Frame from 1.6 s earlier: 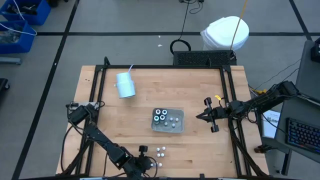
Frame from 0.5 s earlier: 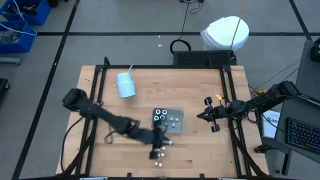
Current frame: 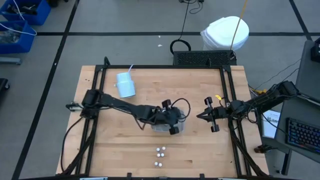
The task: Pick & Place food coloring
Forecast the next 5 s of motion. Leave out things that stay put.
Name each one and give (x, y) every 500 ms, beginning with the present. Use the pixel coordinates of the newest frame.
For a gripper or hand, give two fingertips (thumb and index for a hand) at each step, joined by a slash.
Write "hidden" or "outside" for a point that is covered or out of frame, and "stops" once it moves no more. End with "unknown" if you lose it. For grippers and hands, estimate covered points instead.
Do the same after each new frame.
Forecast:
robot's left gripper: (180, 114)/(181, 116) (176, 114)/(177, 117) (176, 114)/(177, 116) (175, 115)/(176, 117) (176, 115)/(176, 117) (175, 117)/(176, 119) (175, 117)/(176, 119) (175, 116)/(176, 119) (180, 115)/(180, 121) (145, 121)/(145, 122) (134, 122)/(134, 122)

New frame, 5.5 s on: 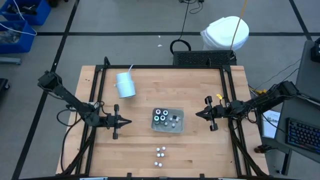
robot's left gripper: (132, 122)/(132, 122) (125, 121)/(125, 121) (130, 130)/(129, 131) (132, 125)/(132, 126) stops
robot's right gripper: (195, 114)/(195, 114) (195, 115)/(195, 115) (195, 114)/(195, 114) (182, 134)/(182, 134) (156, 151)/(156, 151) (158, 151)/(158, 150) (164, 155)/(162, 150) (163, 153)/(161, 147) stops

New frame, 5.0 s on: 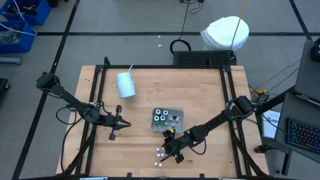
small white-capped food coloring bottle: (163, 148) (163, 148) (163, 149) (163, 149) (166, 145) (170, 135) (172, 122) (172, 114) stops
robot's right gripper: (164, 152)/(162, 147) (164, 151)/(161, 145) (163, 151)/(162, 147) (163, 150)/(162, 149) (163, 150)/(163, 148) (167, 133)/(167, 131) (170, 114)/(171, 112) (173, 114)/(173, 112) (170, 114)/(170, 112) stops

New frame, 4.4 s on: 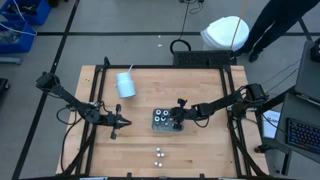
white lidded trash can: (225, 35) (224, 34) (223, 33) (222, 32) (221, 31) stops
hand on the left: outside outside outside outside outside (279, 7)/(274, 8) (289, 8)/(284, 10) (270, 5)/(265, 7) (258, 3)/(254, 5) (266, 4)/(261, 6) (282, 5)/(278, 7)
hand on the right: outside outside outside outside outside outside outside outside (251, 10)/(252, 14) (256, 22)/(257, 25) (289, 33)/(287, 37)
robot's left gripper: (132, 123)/(132, 124) (132, 123)/(132, 124) (133, 122)/(132, 123) (133, 122)/(132, 124) (133, 123)/(132, 124) (133, 123)/(132, 124) (133, 123)/(132, 124) (138, 135)/(138, 136) (141, 133)/(141, 134) stops
robot's right gripper: (170, 114)/(170, 113) (169, 114)/(170, 113) (169, 114)/(170, 113) (169, 114)/(170, 110) (173, 127)/(173, 125) (187, 121)/(187, 121) (189, 122)/(189, 122) (189, 120)/(189, 119) (188, 118)/(188, 117) stops

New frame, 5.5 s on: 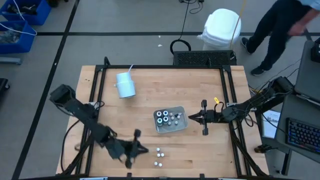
robot's left gripper: (150, 151)/(150, 152) (161, 169)/(160, 172) (163, 156)/(160, 163) (167, 152)/(163, 159) (164, 149)/(160, 155) (163, 148)/(158, 154) (162, 147)/(156, 152) stops

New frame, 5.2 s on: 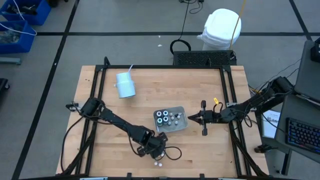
robot's left gripper: (161, 147)/(155, 150) (162, 149)/(157, 153) (161, 150)/(158, 152) (162, 147)/(160, 148) (162, 146)/(160, 147) (163, 144)/(161, 145) (166, 138)/(164, 139) (175, 118)/(174, 121) (179, 106)/(179, 109) (180, 106)/(180, 108) (183, 107)/(183, 110)
robot's right gripper: (188, 117)/(188, 117) (188, 118)/(188, 117) (188, 118)/(188, 117) (188, 118)/(188, 117) (188, 118)/(188, 117) (188, 118)/(188, 117) (188, 118)/(188, 117) (188, 117)/(188, 117) (188, 112)/(188, 112) stops

